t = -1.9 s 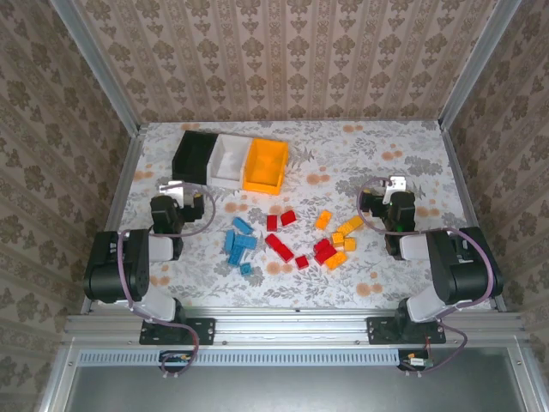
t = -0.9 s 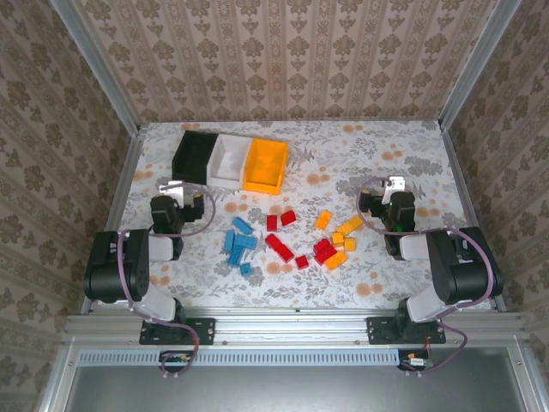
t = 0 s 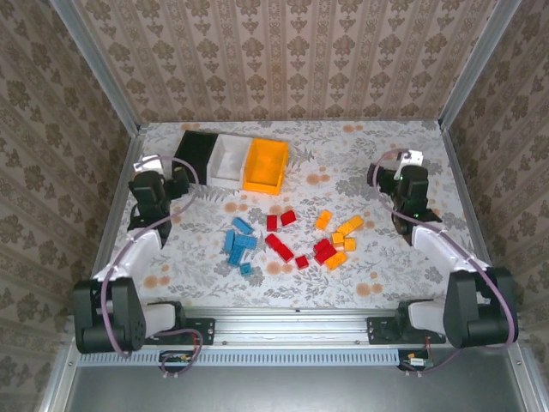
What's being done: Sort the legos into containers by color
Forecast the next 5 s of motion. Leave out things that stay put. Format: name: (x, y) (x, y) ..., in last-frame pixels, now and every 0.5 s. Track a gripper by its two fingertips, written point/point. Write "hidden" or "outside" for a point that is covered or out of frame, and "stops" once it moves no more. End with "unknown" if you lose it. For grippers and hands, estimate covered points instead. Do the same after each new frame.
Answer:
black bin: (194, 157) (194, 157) (194, 157) (196, 158) (211, 161) (225, 164) (235, 167) stops
white bin: (229, 161) (229, 161) (229, 161) (232, 162) (246, 165) (261, 169) (271, 171) stops
yellow bin: (265, 166) (265, 166) (265, 166) (268, 167) (283, 170) (299, 173) (309, 175) stops
yellow lego brick: (323, 220) (323, 220) (323, 220) (323, 220) (323, 220) (323, 220) (323, 220) (323, 219) (322, 217) (326, 209) (317, 182)
robot's left gripper: (145, 178)/(176, 171) (166, 188)/(196, 179) (218, 168)/(244, 165) (247, 166)/(271, 167) (274, 171)/(298, 175) (269, 176)/(293, 177) (225, 174)/(253, 173) (204, 192)/(230, 188) (201, 191)/(227, 186) (201, 192)/(227, 186) (206, 193)/(230, 188)
robot's right gripper: (377, 165)/(409, 170) (347, 188)/(376, 196) (336, 208)/(364, 214) (336, 211)/(365, 216) (346, 210)/(374, 217) (339, 216)/(365, 220) (318, 222)/(339, 221) (317, 221)/(336, 222) (318, 220)/(329, 221) (325, 216)/(331, 217) (317, 180)/(324, 181)

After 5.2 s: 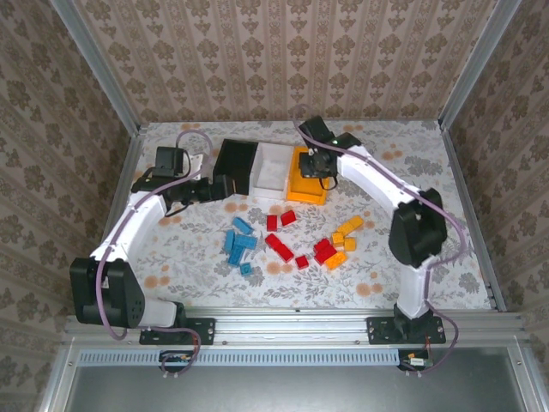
yellow lego brick: (309, 167) (305, 168) (309, 174) (313, 179) (317, 184) stops
small yellow lego brick: (345, 228) (345, 228) (343, 226) (341, 223) (340, 221) (343, 220) (346, 220) (349, 219) (347, 216) (345, 213) (330, 198)
robot's left gripper: (207, 194)/(232, 189) (209, 195)/(234, 190) (214, 195)/(238, 191) (223, 197)/(247, 195) stops
robot's right gripper: (308, 170)/(315, 170) (305, 171)/(315, 171) (315, 175)/(333, 175) (350, 224)/(371, 227) (344, 211)/(363, 217) (350, 212)/(370, 219) (358, 209)/(379, 218) (346, 221)/(364, 226) (343, 219)/(358, 222) (341, 215)/(354, 218) (316, 167)/(328, 169)

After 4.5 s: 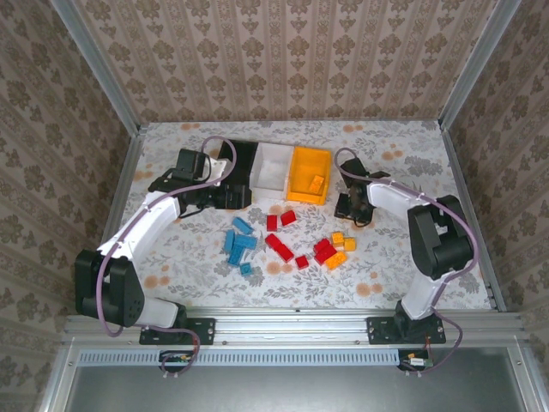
small yellow lego brick: (345, 213) (330, 198) (316, 182) (307, 173) stops
small yellow lego brick: hidden hidden hidden (365, 214) (365, 214) (365, 214) (364, 212) (364, 205) (350, 192) (314, 180) (304, 186)
robot's left gripper: (225, 198)/(250, 199) (225, 198)/(249, 199) (222, 197)/(247, 198) (220, 197)/(245, 196) (225, 198)/(249, 198) (232, 199)/(256, 203) (232, 200)/(255, 204) (232, 200)/(255, 204) (232, 200)/(256, 204) (233, 200)/(256, 204) (236, 202)/(259, 209)
robot's right gripper: (341, 215)/(354, 218) (316, 167)/(329, 170) (305, 162)/(324, 165) (326, 173)/(351, 177) (359, 226)/(384, 233) (354, 213)/(374, 218) (356, 213)/(373, 216) (359, 213)/(371, 216) (351, 180)/(362, 183) (305, 166)/(319, 167) (308, 175)/(328, 176)

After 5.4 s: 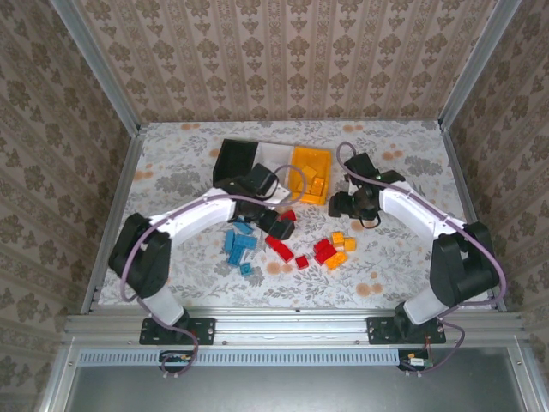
small red lego brick: (287, 217) hidden hidden (282, 211) (265, 178) (263, 172) (268, 175) hidden (269, 176) stops
robot's left gripper: (265, 217)/(287, 232) (282, 211)/(299, 226) (280, 212)/(293, 223) (285, 216)/(289, 220) (264, 177)/(270, 180) (260, 164)/(267, 166) (255, 165)/(270, 169) (284, 206)/(300, 216) (311, 228)/(325, 240) (314, 235)/(327, 246) (316, 241)/(321, 245)
robot's right gripper: (334, 212)/(355, 214) (344, 221)/(364, 225) (341, 218)/(360, 224) (341, 217)/(360, 222) (341, 217)/(360, 223) (329, 230)/(349, 234) (316, 234)/(337, 230) (356, 225)/(378, 230) stops

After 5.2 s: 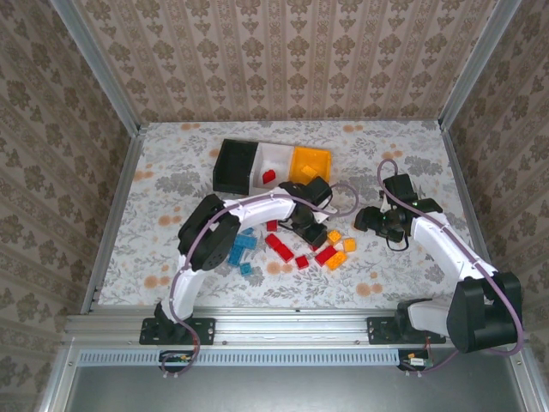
small red lego brick: (316, 244) (274, 190) (269, 168) (277, 181) stops
long red lego brick: (325, 255) (325, 255) (325, 255) (325, 255) (325, 255) (326, 255) (327, 253) (328, 250) (320, 243) (294, 208) (270, 168)
robot's left gripper: (315, 240)/(319, 244) (265, 174)/(271, 176) (264, 164)/(272, 166) (260, 172)/(278, 180) (301, 237)/(316, 249) (309, 253)/(322, 266) (310, 252)/(321, 263) (311, 250)/(321, 261) (315, 249)/(321, 255) (270, 200)/(277, 204) (257, 174)/(266, 177)
robot's right gripper: (360, 225)/(380, 232) (355, 226)/(375, 233) (342, 234)/(363, 239) (348, 232)/(369, 238) (356, 233)/(377, 240) (356, 234)/(377, 241) (356, 234)/(377, 241) (356, 234)/(377, 241) (356, 234)/(377, 241) (343, 237)/(365, 242) (327, 227)/(348, 228)

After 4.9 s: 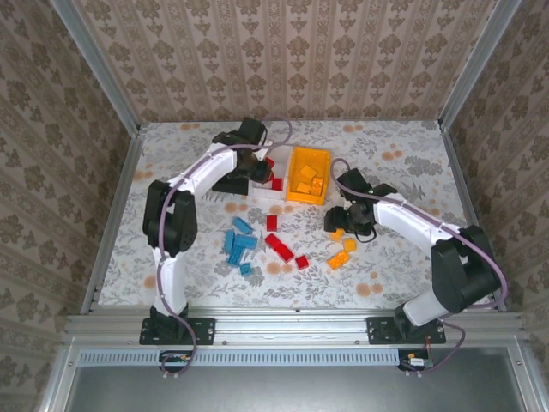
square yellow lego brick: (336, 234) (335, 234) (335, 232) (335, 230) (325, 206) (314, 182) (309, 168) stops
long red lego brick: (267, 167) (280, 168) stops
long blue lego brick: (229, 241) (229, 241) (229, 241) (229, 241) (229, 241) (229, 241) (229, 241) (229, 241) (228, 241) (226, 241) (216, 224)
robot's left gripper: (257, 175)/(264, 178) (256, 170)/(271, 175) (254, 179)/(271, 185) (245, 199)/(263, 204) (241, 220)/(263, 225) (235, 226)/(263, 231) (220, 231)/(242, 232) (221, 236)/(237, 236) (228, 237)/(236, 237) (224, 235)/(232, 235) (214, 226)/(222, 225)
robot's right gripper: (330, 228)/(352, 230) (321, 228)/(343, 228) (326, 231)/(341, 231) (328, 225)/(338, 224) (311, 170)/(323, 170) (299, 170)/(315, 169) (314, 183)/(334, 183) (339, 237)/(362, 238) (345, 240)/(367, 242) (343, 244)/(359, 245) (345, 242)/(356, 243)

